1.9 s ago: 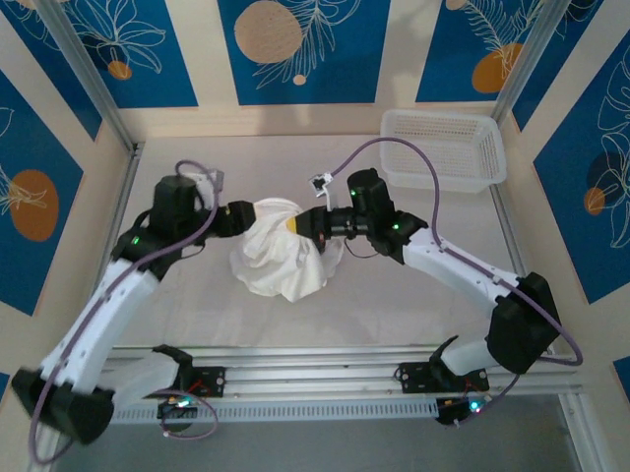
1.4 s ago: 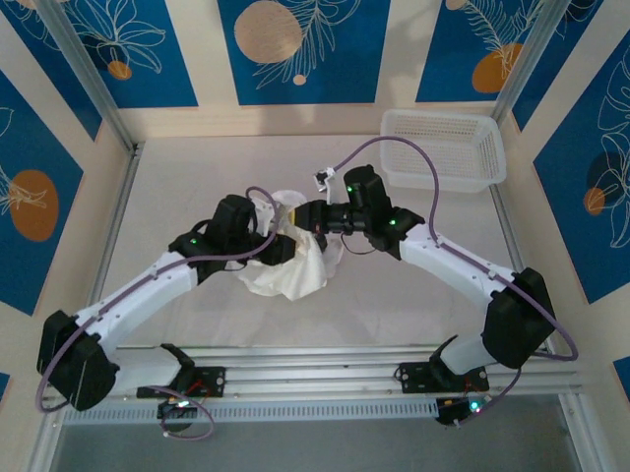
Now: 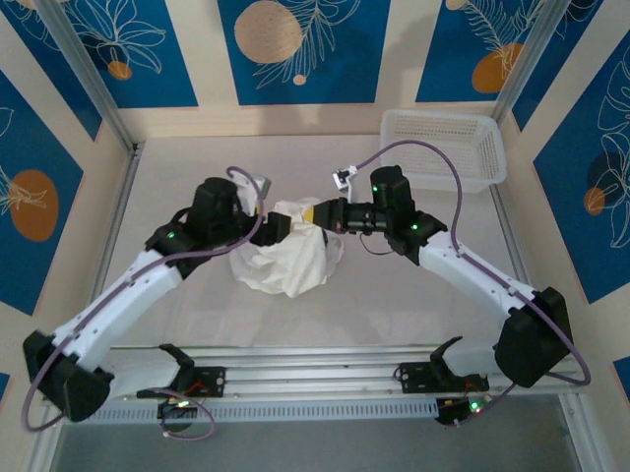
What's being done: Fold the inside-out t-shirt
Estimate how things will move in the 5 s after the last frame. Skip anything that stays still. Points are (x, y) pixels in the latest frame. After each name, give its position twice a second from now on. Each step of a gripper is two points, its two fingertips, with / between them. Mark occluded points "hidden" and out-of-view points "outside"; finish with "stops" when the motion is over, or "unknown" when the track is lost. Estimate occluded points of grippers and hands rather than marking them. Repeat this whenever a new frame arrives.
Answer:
robot's left gripper: (261, 206)/(286, 215) (278, 202)/(278, 202) (285, 205)/(285, 205) (284, 208)/(284, 208) (284, 208)/(284, 208) (277, 211)/(278, 211) (239, 216)/(259, 219) (264, 211)/(290, 224) (278, 206)/(303, 215) (270, 202)/(270, 202) (292, 203)/(292, 203)
robot's right gripper: (310, 210)/(311, 210) (331, 217)/(331, 217) (324, 221)/(341, 212) (300, 205)/(313, 194) (297, 188)/(312, 178) (312, 196)/(312, 196) (314, 205)/(314, 204) (308, 206)/(308, 205) (305, 206)/(306, 206) (315, 207)/(315, 207) (311, 227)/(330, 224)

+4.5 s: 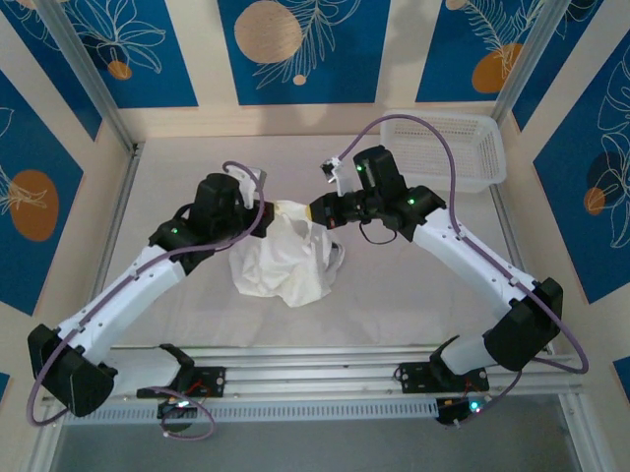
robot's left gripper: (269, 201)/(269, 201) (292, 203)/(292, 203) (287, 200)/(287, 200) (290, 203)/(290, 203) (280, 201)/(280, 201) (255, 207)/(268, 206) (274, 225)/(289, 227) (272, 218)/(288, 220) (284, 217)/(299, 222) (272, 217)/(272, 217) (280, 218)/(280, 218)
robot's right gripper: (315, 207)/(315, 207) (311, 227)/(329, 224) (333, 226)/(334, 226) (308, 216)/(328, 207) (314, 215)/(314, 215) (314, 216)/(315, 216) (301, 220)/(301, 220) (304, 223)/(304, 223) (304, 226)/(304, 226) (330, 222)/(331, 222) (302, 235)/(313, 229)

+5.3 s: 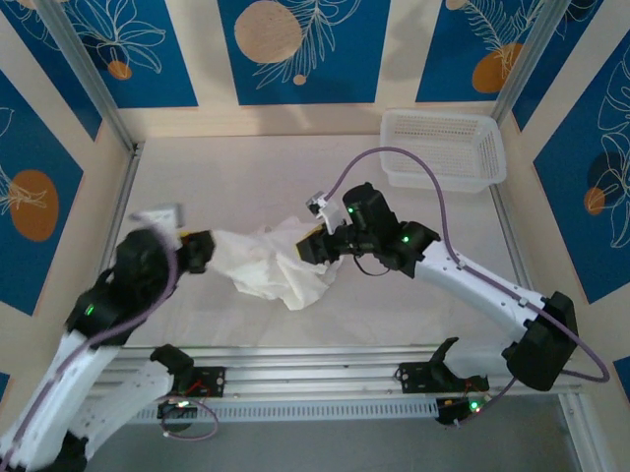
white t-shirt: (277, 262) (274, 271) (271, 270) (270, 267) (272, 265) (275, 262) (276, 261) (276, 266) (281, 282) stops
robot's left gripper: (186, 229)/(201, 228) (208, 207)/(231, 205) (258, 235)/(271, 234) (270, 146)/(270, 146) (273, 190)/(273, 190) (232, 248)/(235, 248) (193, 245)/(221, 236) (246, 263)/(265, 257) (265, 248)/(266, 248) (287, 258)/(308, 266) (294, 261)/(295, 261)
robot's right gripper: (302, 239)/(313, 232) (323, 224)/(339, 222) (313, 239)/(328, 238) (292, 271)/(293, 271) (324, 225)/(339, 218) (301, 234)/(313, 224) (302, 274)/(313, 264) (296, 290)/(297, 289) (302, 280)/(313, 268) (322, 264)/(336, 264) (310, 274)/(323, 277)

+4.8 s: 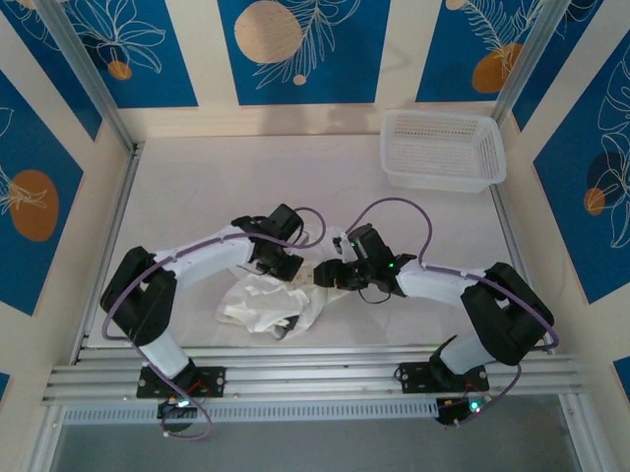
robot's left gripper: (292, 269)/(292, 269) (290, 252)/(290, 252) (250, 262)/(260, 261) (276, 238)/(296, 253) (277, 235)/(293, 246) (288, 228)/(288, 228) (300, 230)/(300, 230) (302, 228)/(302, 228) (301, 228)/(301, 228) (272, 227)/(273, 228) (267, 244)/(282, 249)
robot's right gripper: (318, 274)/(332, 276) (309, 266)/(310, 266) (309, 252)/(310, 252) (311, 245)/(311, 245) (313, 248)/(314, 248) (316, 249)/(321, 249) (320, 248)/(334, 236) (312, 236)/(325, 226) (309, 233)/(322, 225) (305, 250)/(305, 250) (314, 239)/(315, 239)

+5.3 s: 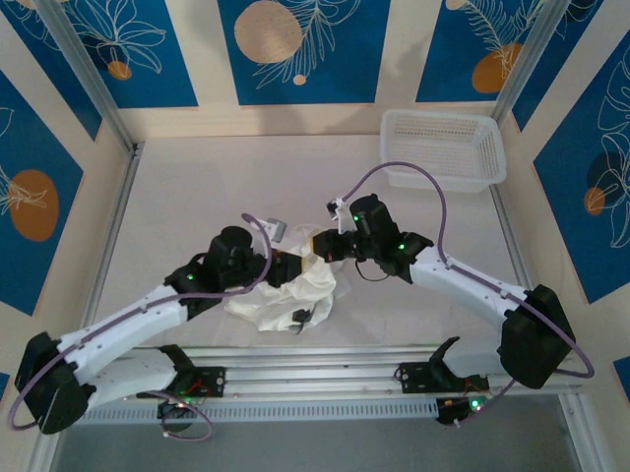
robot's left gripper: (298, 253)/(304, 255) (303, 254)/(310, 257) (296, 258)/(304, 260) (305, 250)/(310, 251) (298, 240)/(298, 240) (302, 229)/(302, 229) (303, 230)/(303, 230) (303, 231)/(303, 231) (303, 231)/(303, 231) (297, 229)/(297, 229) (295, 230)/(311, 236)
robot's right gripper: (318, 238)/(319, 238) (319, 239)/(320, 239) (319, 240)/(320, 240) (319, 240)/(320, 240) (327, 239)/(328, 239) (330, 233)/(344, 227) (325, 226)/(341, 214) (343, 225)/(354, 222) (333, 245)/(346, 242) (372, 248)/(383, 248) (387, 229)/(404, 231)

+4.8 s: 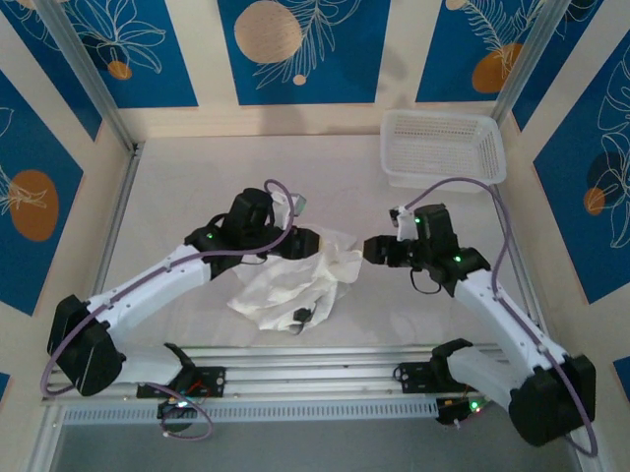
white t-shirt: (294, 278) (295, 276) (294, 278) (291, 278) (284, 277) stops
robot's left gripper: (311, 235)/(321, 237) (279, 249)/(297, 256) (265, 288)/(269, 289) (248, 264)/(248, 264) (229, 243)/(229, 243) (230, 247)/(230, 247) (230, 247)/(230, 247) (224, 246)/(224, 246) (224, 247)/(224, 247) (234, 244)/(234, 244) (238, 232)/(238, 232)
robot's right gripper: (372, 244)/(389, 245) (365, 240)/(382, 239) (361, 261)/(375, 264) (343, 267)/(352, 270) (325, 262)/(338, 264) (324, 278)/(338, 282) (314, 258)/(314, 258) (339, 240)/(340, 240) (322, 255)/(323, 255) (331, 219)/(333, 220) (329, 224)/(336, 227)

